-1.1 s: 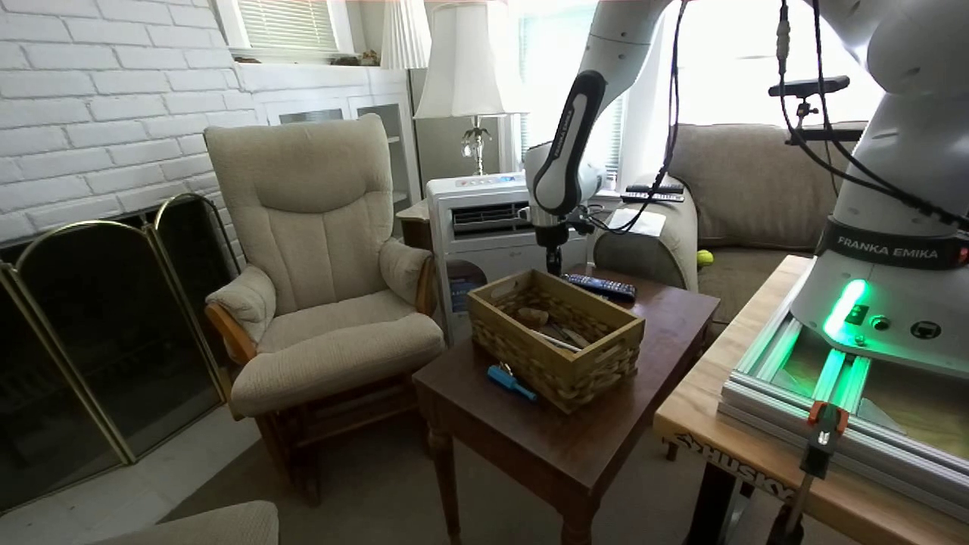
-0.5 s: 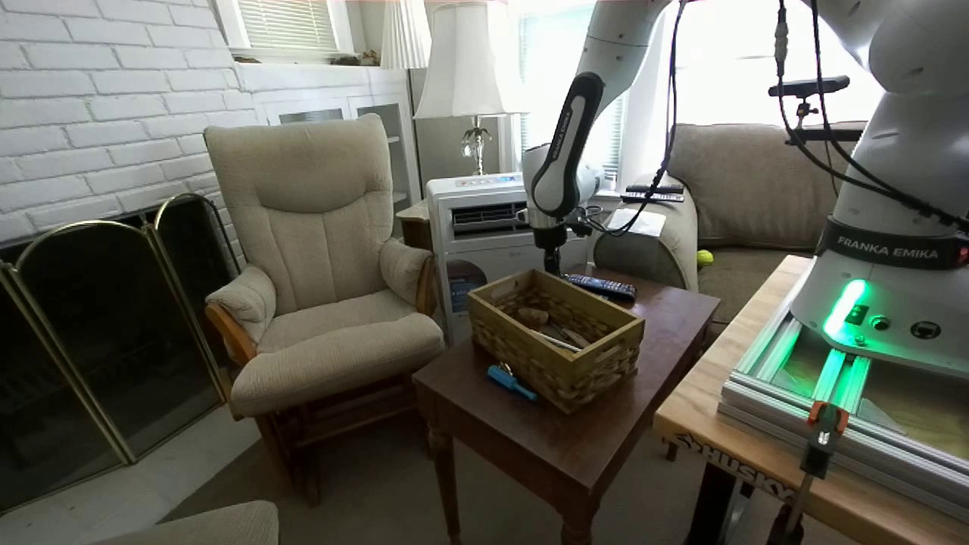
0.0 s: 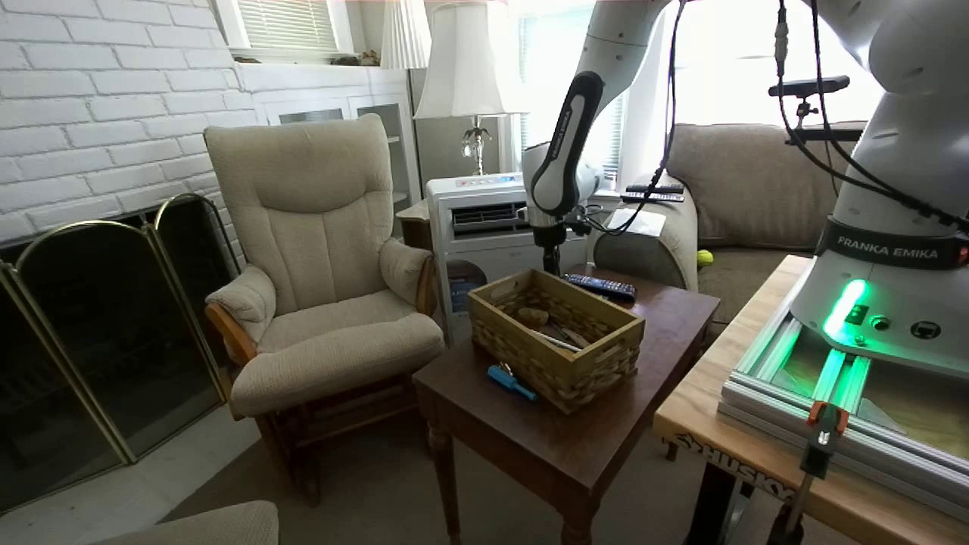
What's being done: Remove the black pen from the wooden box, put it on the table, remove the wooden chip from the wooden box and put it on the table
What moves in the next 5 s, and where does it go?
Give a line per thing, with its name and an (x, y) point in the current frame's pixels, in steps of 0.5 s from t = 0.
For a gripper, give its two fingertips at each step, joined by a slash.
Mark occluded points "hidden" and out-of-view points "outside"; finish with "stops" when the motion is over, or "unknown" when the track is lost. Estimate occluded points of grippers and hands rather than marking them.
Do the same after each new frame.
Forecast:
gripper: (557, 276)/(555, 291) (562, 276)/(558, 290) (561, 283)/(559, 289) (559, 285)/(558, 289) (557, 287)/(556, 291) (558, 289)/(557, 294) (560, 292)/(559, 296) (562, 289)/(560, 296) (563, 280)/(561, 296) (563, 271)/(559, 287) (566, 244)/(559, 260)

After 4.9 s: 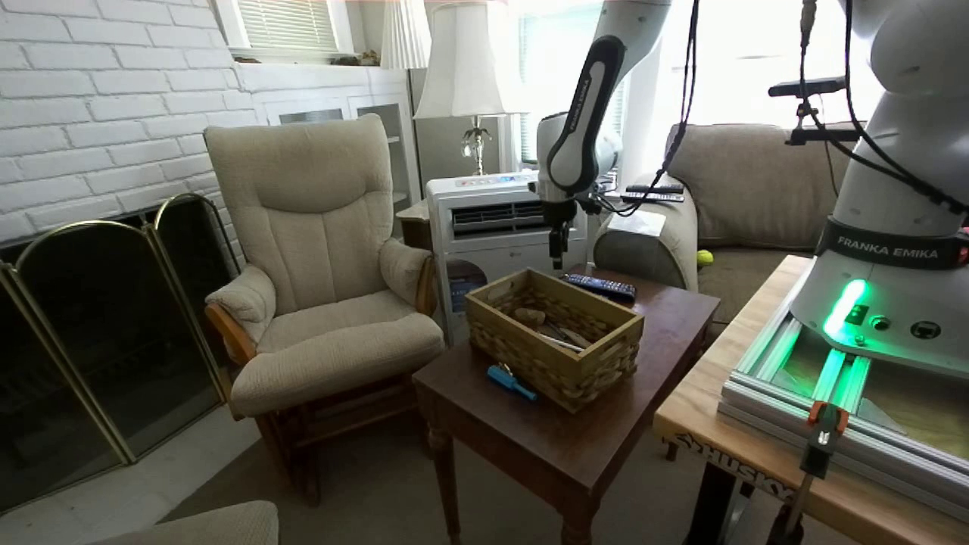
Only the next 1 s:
gripper: (563, 252)/(558, 268) (578, 223)/(564, 241) (592, 200)/(572, 219)

